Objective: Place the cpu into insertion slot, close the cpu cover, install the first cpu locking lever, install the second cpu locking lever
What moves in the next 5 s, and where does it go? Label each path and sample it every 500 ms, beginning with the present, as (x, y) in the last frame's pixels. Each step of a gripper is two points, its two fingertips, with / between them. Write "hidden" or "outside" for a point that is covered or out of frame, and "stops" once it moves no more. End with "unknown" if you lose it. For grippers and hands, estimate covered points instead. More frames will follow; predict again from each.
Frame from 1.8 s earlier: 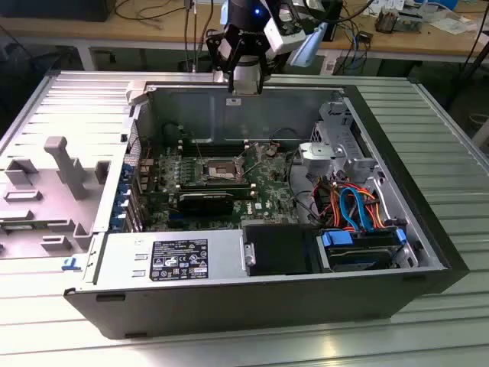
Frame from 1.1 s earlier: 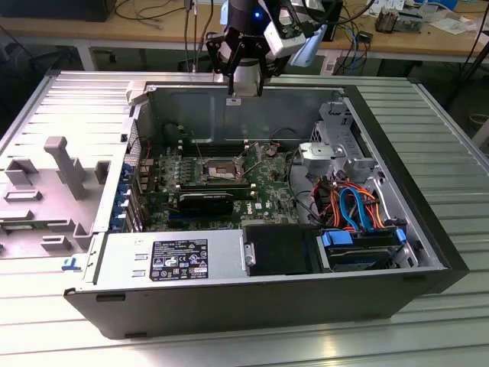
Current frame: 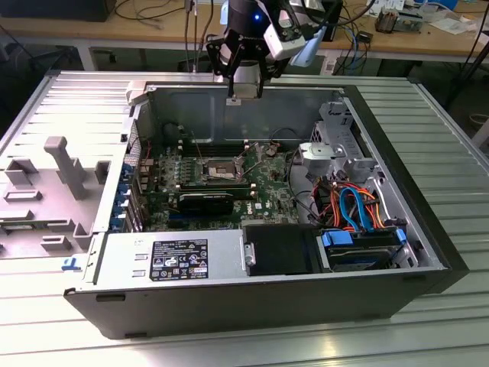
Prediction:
square silver cpu: (245, 91) (245, 92) (245, 92) (245, 93) (245, 94) (245, 95) (245, 96) (245, 98) stops
gripper: (257, 95)/(233, 94) (257, 96)/(232, 95) (257, 96)/(233, 95) (257, 97)/(232, 96) (257, 98)/(232, 97) (257, 99)/(232, 98) (257, 100)/(233, 99) (257, 102)/(233, 101) stops

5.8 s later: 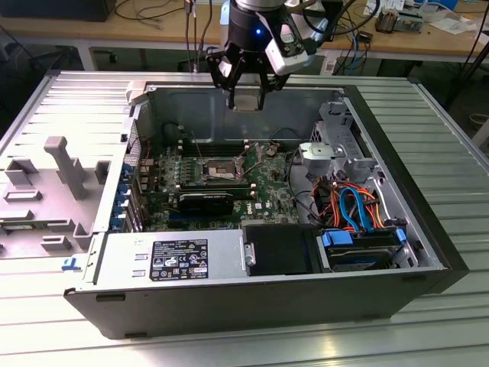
square silver cpu: (246, 103) (246, 106) (246, 108) (246, 111) (246, 113) stops
gripper: (258, 107)/(233, 106) (258, 108)/(233, 107) (259, 111)/(234, 110) (259, 115)/(234, 114) (259, 118)/(233, 117) stops

